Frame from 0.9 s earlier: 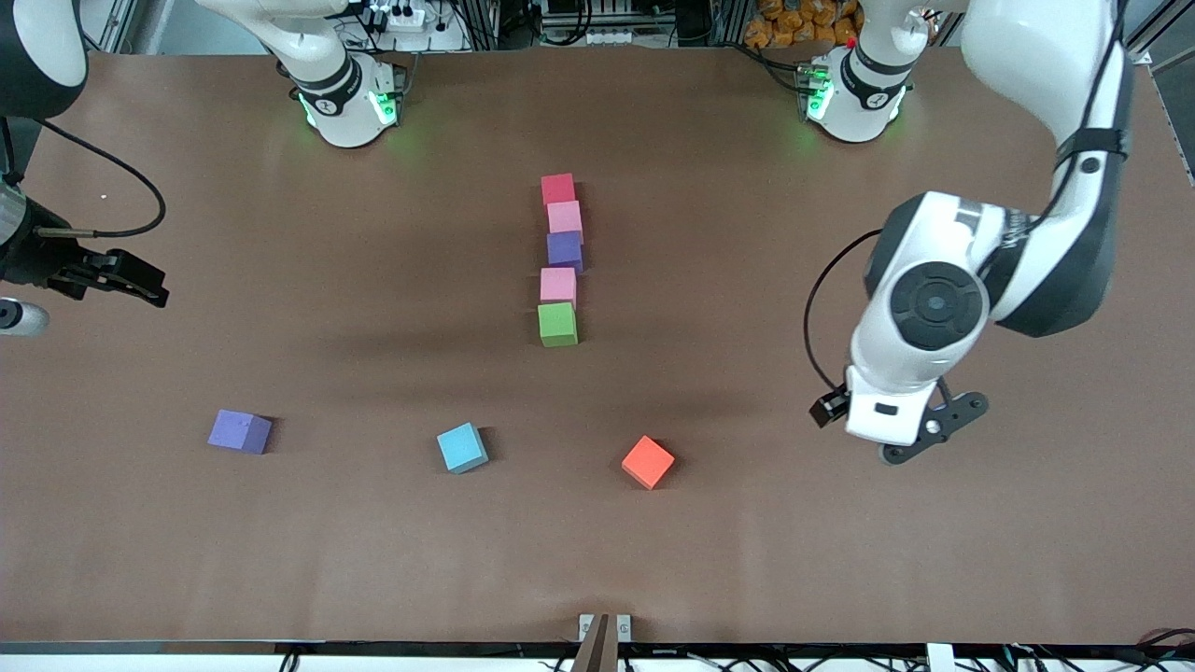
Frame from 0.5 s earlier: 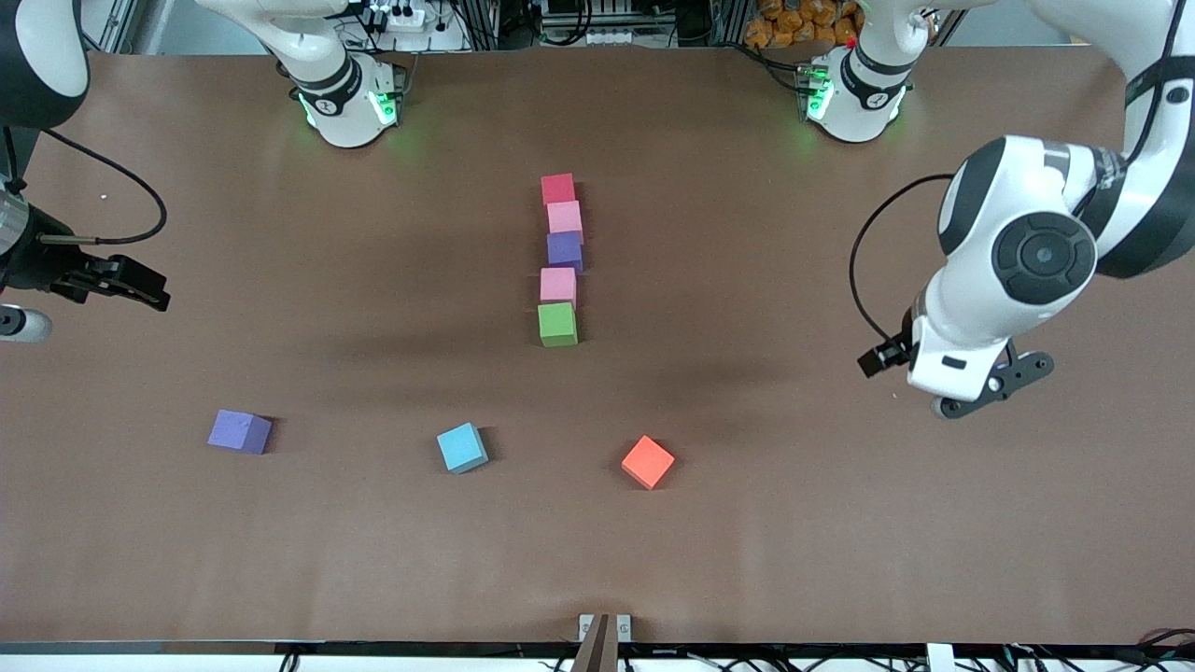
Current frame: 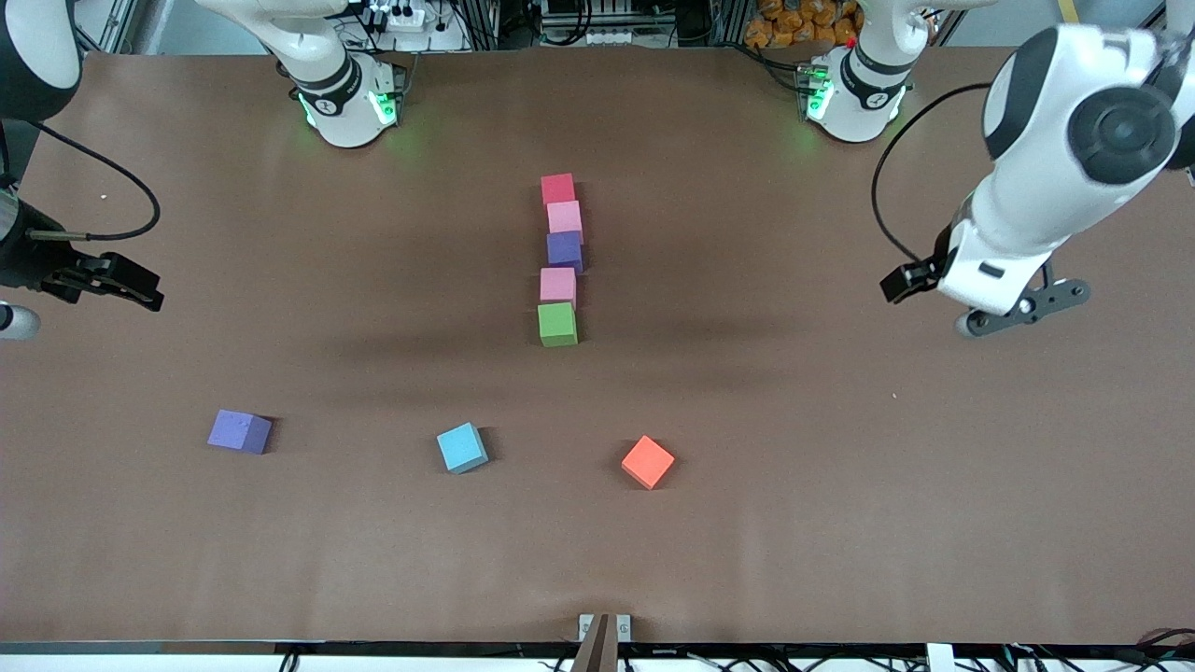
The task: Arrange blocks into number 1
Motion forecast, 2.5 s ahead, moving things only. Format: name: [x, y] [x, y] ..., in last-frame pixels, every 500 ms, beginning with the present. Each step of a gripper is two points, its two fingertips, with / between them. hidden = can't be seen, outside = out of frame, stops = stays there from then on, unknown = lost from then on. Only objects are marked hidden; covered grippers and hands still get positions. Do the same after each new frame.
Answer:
robot's left gripper: [896, 297]/[960, 276] [951, 253]/[1026, 245] [978, 216]/[1061, 210] [981, 219]/[1066, 217] [969, 226]/[1050, 226] [974, 242]/[1054, 241]

